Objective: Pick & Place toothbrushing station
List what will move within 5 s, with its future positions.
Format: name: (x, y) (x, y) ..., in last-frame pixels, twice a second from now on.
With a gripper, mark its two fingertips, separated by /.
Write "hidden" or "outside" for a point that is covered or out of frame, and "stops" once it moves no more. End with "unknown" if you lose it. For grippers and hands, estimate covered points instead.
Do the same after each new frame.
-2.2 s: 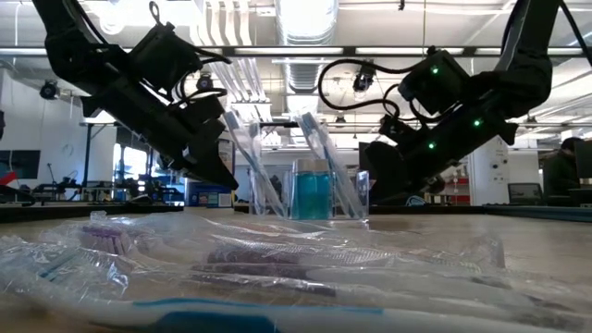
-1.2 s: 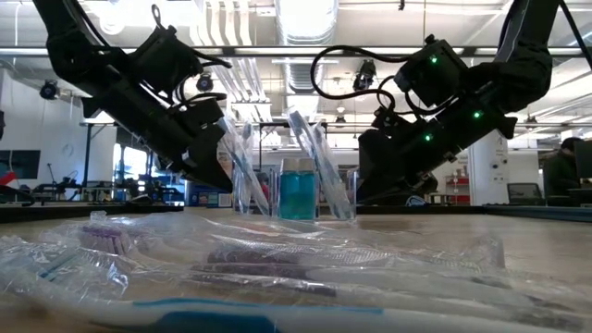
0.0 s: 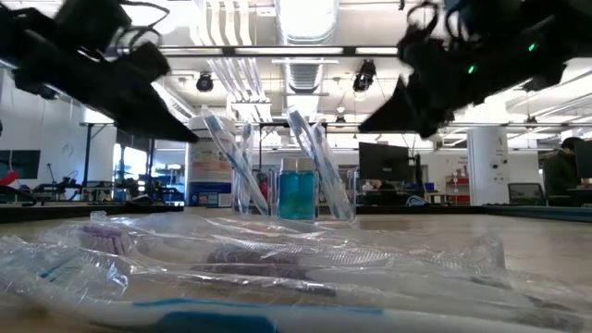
wrapped orange toothbrush: (292, 237) (292, 237) (292, 237) (292, 237) (292, 237) (292, 237) (295, 228) (329, 177) (402, 80) (469, 5) (495, 22)
robot's left gripper: (193, 132)/(193, 132) (162, 101)/(162, 101) (149, 84)/(148, 84) (143, 92)/(141, 91) (138, 93)/(136, 91) (137, 93)/(135, 91) (137, 93)/(135, 91) (135, 85)/(133, 83) (138, 75)/(135, 74) (141, 62)/(139, 60) (143, 54)/(140, 52)
robot's right gripper: (357, 131)/(357, 131) (369, 46)/(369, 46) (364, 70)/(364, 70) (279, 126)/(286, 137) (252, 182)/(279, 189) (258, 228)/(284, 225) (265, 249)/(280, 244) (268, 115)/(269, 115) outside outside outside

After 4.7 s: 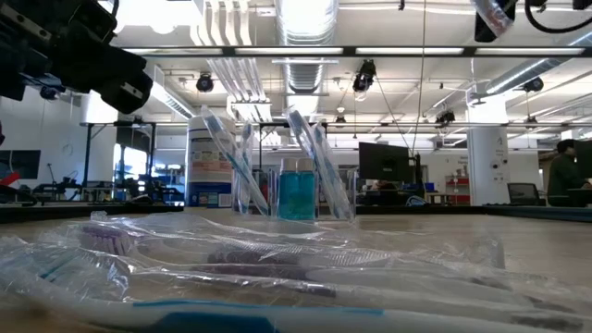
wrapped orange toothbrush: (487, 9) (501, 30) (500, 42) (487, 43) (453, 42) (398, 31) (364, 30) (336, 32) (320, 33) (322, 34) (274, 22)
robot's left gripper: (142, 57)/(140, 55) (143, 54)/(140, 52) (145, 55)/(143, 53) (149, 61)/(149, 60) (182, 47)/(177, 44) (231, 16)/(218, 5) (276, 1)/outside outside outside outside outside
robot's right gripper: outside outside (491, 32)/(490, 32) (475, 25)/(474, 25) (439, 25)/(438, 25) (387, 2)/(386, 2) (322, 7)/(322, 7) (306, 11)/(306, 11) (305, 14)/(305, 15) (305, 14)/(305, 15) (314, 5)/(315, 18)

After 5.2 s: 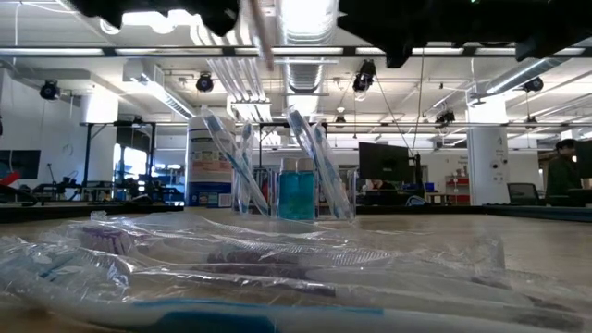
wrapped orange toothbrush: (254, 17) (182, 22) (125, 29) (127, 40) (131, 73) (134, 78) (138, 68) (157, 52) (194, 65) (229, 90) (259, 116)
robot's left gripper: outside outside (134, 17)/(132, 15) (132, 27)/(130, 25) (134, 57)/(132, 55) (136, 62)/(135, 61) (137, 63)/(135, 61) (163, 44)/(162, 43) (212, 50)/(212, 49) (249, 71)/(250, 71) (264, 101)/(264, 101)
robot's right gripper: (336, 9)/(335, 22) (395, 7)/(395, 7) (443, 19)/(443, 19) (450, 36)/(450, 36) (453, 48)/(453, 49) (450, 63)/(450, 63) (448, 64)/(448, 64) (447, 53)/(447, 53) stops

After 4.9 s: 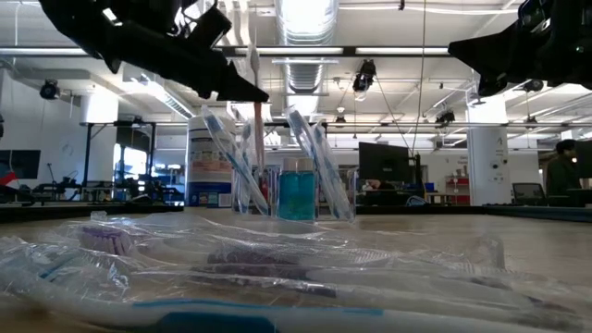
wrapped orange toothbrush: (257, 110) (264, 135) (266, 151) (265, 155) (262, 155) stops
robot's left gripper: (262, 95)/(263, 95) (270, 120)/(271, 121) (272, 140)/(273, 141) (272, 142)/(273, 143) (272, 131)/(277, 132) (255, 90)/(261, 85) (225, 40)/(217, 29) (156, 35)/(153, 32) (145, 53)/(145, 52) (135, 74)/(135, 74) (135, 84)/(133, 83)
robot's right gripper: (447, 49)/(447, 49) (447, 49)/(447, 49) (447, 49)/(447, 49) (447, 49)/(447, 49) (447, 49)/(447, 49) (446, 50)/(446, 50) (446, 50)/(446, 50) (446, 50)/(446, 50) (446, 51)/(446, 51) (440, 54)/(440, 55) (404, 34)/(404, 34)

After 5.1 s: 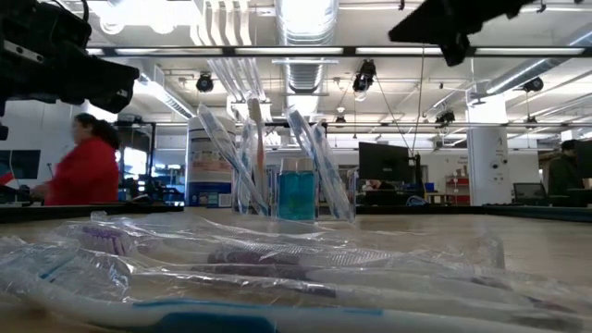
wrapped blue toothbrush: (282, 241) (282, 241) (282, 241) (281, 241) (280, 241) (278, 241) (271, 171) (264, 85) hidden (436, 9) (440, 15)
robot's right gripper: (389, 36)/(390, 36) (311, 43)/(312, 43) (235, 98)/(236, 100) (239, 151)/(262, 171) (274, 210)/(290, 219) (266, 258)/(283, 262) (297, 269)/(304, 268) (275, 174)/(276, 174) outside outside (445, 26)/(445, 26)

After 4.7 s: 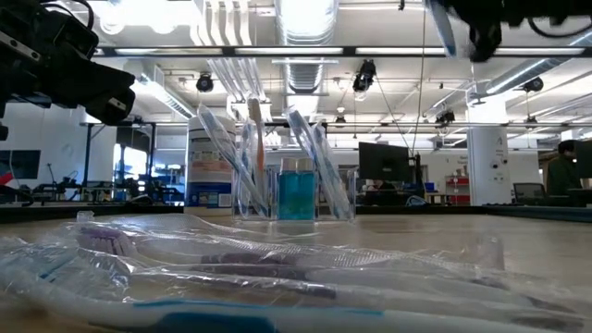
wrapped blue toothbrush: (436, 9) (443, 18) (451, 28) (430, 15) (358, 4) (273, 5) (196, 5) (180, 6) stops
robot's left gripper: (129, 91)/(127, 90) (129, 91)/(127, 90) (131, 94)/(129, 93) (133, 85)/(131, 84) (135, 44)/(126, 36) (156, 42)/(140, 28) (177, 46)/(165, 34) (179, 35)/(168, 22) (187, 31)/(177, 19) (196, 26)/(185, 14) (192, 21)/(190, 19)
robot's right gripper: outside (453, 40)/(453, 41) (452, 50)/(452, 51) outside outside outside outside outside outside outside outside

